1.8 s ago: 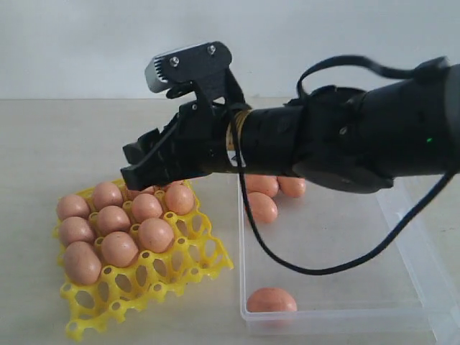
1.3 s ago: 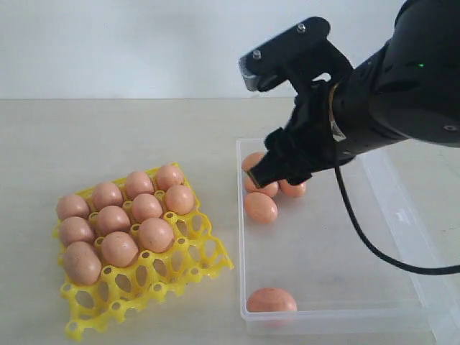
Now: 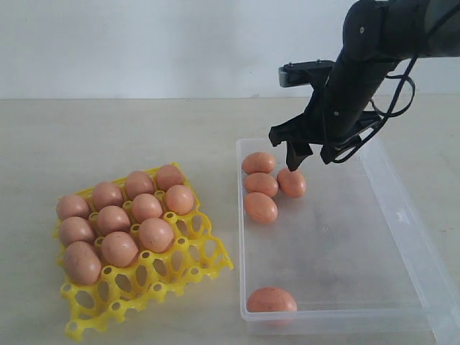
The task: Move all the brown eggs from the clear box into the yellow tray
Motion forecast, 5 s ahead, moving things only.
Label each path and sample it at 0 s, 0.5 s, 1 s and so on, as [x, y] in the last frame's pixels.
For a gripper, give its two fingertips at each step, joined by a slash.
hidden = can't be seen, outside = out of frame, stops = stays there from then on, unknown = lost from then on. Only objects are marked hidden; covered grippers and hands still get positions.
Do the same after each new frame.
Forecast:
brown egg: [292, 183] [292, 183] [293, 184] [296, 186] [299, 167] hidden [222, 73] [211, 125] [197, 190] [190, 215] [189, 213]
robot's right gripper: [289, 165]/[320, 159] [273, 167]/[302, 163] [273, 190]/[301, 185] [277, 188]/[298, 184] [278, 169]/[300, 166] [240, 148]/[268, 143] [214, 63]/[245, 74] [120, 81]/[139, 86] [160, 196]/[185, 189] [156, 194]/[180, 188] [163, 203]/[186, 195]

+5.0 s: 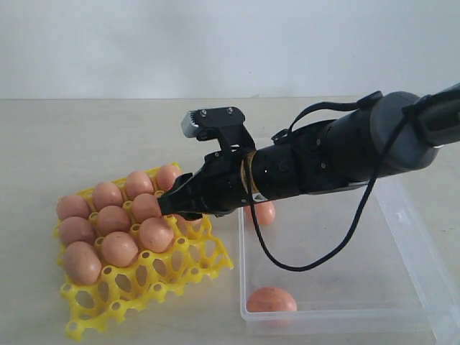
brown egg: [189, 213] [190, 218] [190, 223] [190, 224] [190, 223] [190, 223] [190, 223] [190, 224] [190, 224] [187, 223] [185, 224]
robot's right gripper: [163, 203]/[186, 195] [165, 216]/[187, 206] [164, 217]/[187, 206] [161, 217]/[189, 206] [158, 177]/[188, 167] [205, 185]/[205, 185] [208, 216]/[208, 216] [214, 223]/[215, 223] [218, 216]/[218, 215] [200, 210]/[200, 210] [202, 220]/[202, 220]

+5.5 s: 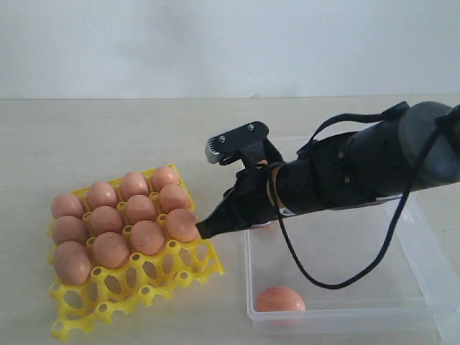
brown egg: [264, 211] [264, 209] [264, 208] [264, 208] [264, 208] [264, 208] [265, 209] [268, 186] [268, 156] [268, 127] [268, 104]
robot's right gripper: [218, 213]/[218, 212] [276, 102]/[276, 102] [341, 180]/[341, 179] [296, 208]/[307, 205] [267, 185]/[291, 181] [255, 196]/[277, 194] [255, 214]/[271, 211] [255, 188]/[275, 189] [317, 190]/[343, 191] [251, 117]/[268, 104] [234, 24]/[251, 1]

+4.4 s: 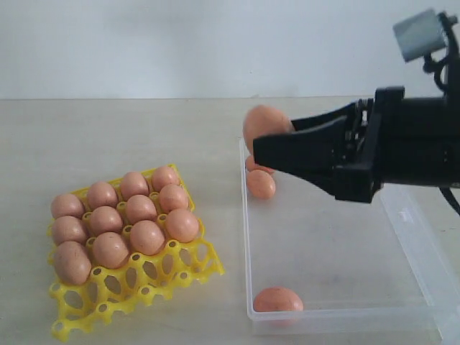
brown egg: [268, 132] [268, 108] hidden hidden hidden [30, 323] [52, 304] [64, 297] [67, 300] [75, 303] [73, 303]
robot's right gripper: [258, 144]/[277, 130] outside [292, 66]/[319, 39] outside outside/[17, 187] outside/[43, 316] [48, 320]/[78, 293] [45, 323]/[78, 288] [50, 311]/[83, 276] [67, 268]/[77, 261] [69, 311]/[69, 311]

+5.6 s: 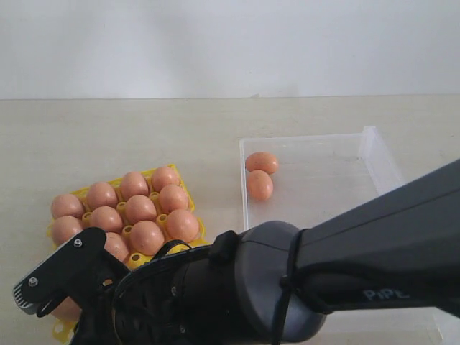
brown egg: hidden hidden hidden hidden hidden [278, 305] [278, 305] [278, 305] [278, 303] [277, 292] [276, 282]
robot's right gripper: [88, 335]/[88, 335] [81, 327]/[81, 327] [80, 326]/[80, 326] [84, 319]/[84, 319] [75, 258]/[75, 258] [216, 158]/[216, 158] [293, 234]/[294, 234] [268, 284]/[282, 259] [277, 308]/[285, 280] [272, 299]/[278, 271] [272, 295]/[277, 273]

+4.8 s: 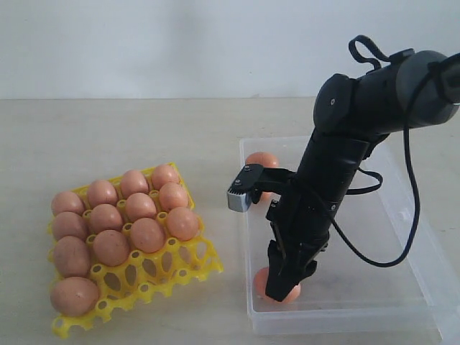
brown egg: [277, 285] [275, 277] [267, 238] [264, 184] [318, 117] [223, 42] [57, 159] [71, 262] [97, 263] [114, 268] [117, 278]
robot's right gripper: [273, 295]/[277, 273] [268, 287]/[276, 266] [256, 242]/[272, 227] [256, 180]/[281, 180] [304, 113]/[330, 118] [225, 7]/[244, 20] [40, 195]/[73, 178] [61, 282]/[87, 264] [101, 277]/[125, 255] [101, 277]/[125, 255] [96, 281]/[129, 252]

